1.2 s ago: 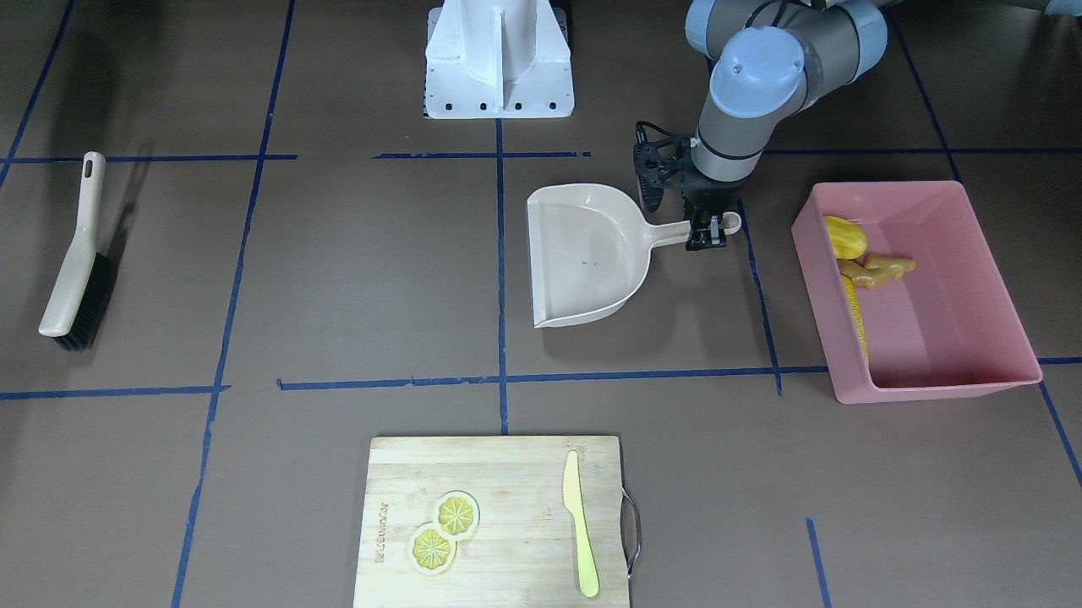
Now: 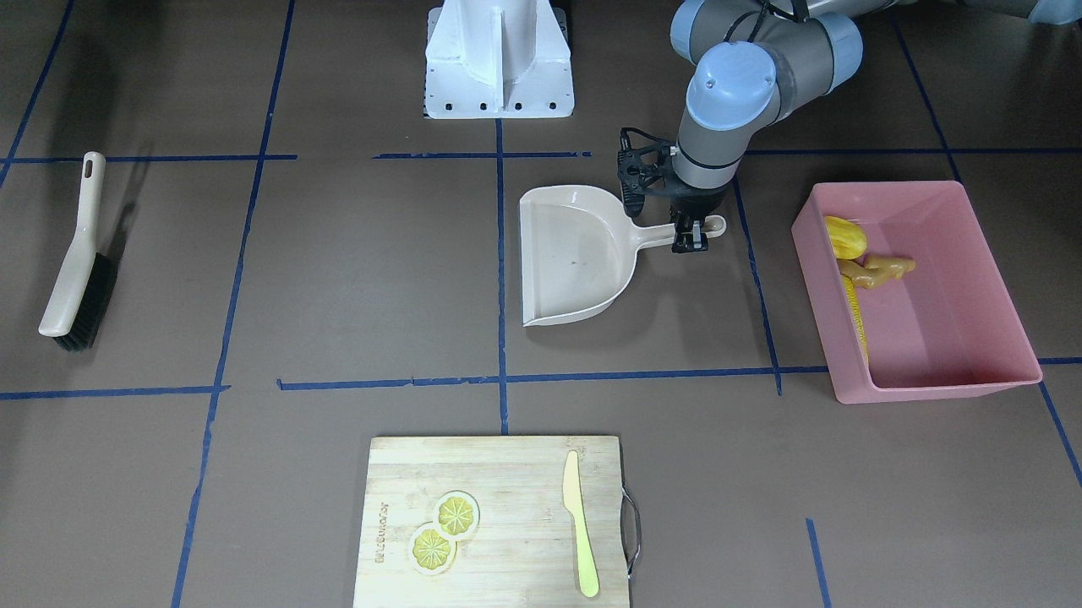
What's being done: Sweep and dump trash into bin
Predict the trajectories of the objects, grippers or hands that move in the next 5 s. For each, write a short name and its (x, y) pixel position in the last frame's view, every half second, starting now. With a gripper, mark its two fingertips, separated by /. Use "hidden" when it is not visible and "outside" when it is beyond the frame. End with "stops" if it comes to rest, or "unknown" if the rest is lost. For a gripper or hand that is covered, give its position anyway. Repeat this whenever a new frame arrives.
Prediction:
robot's left gripper: (679, 251)/(676, 233) (677, 254)/(674, 236) (674, 258)/(670, 231) (693, 262)/(682, 210) (746, 231)/(725, 178) (867, 236)/(821, 187) outside/(1021, 181) outside outside outside outside

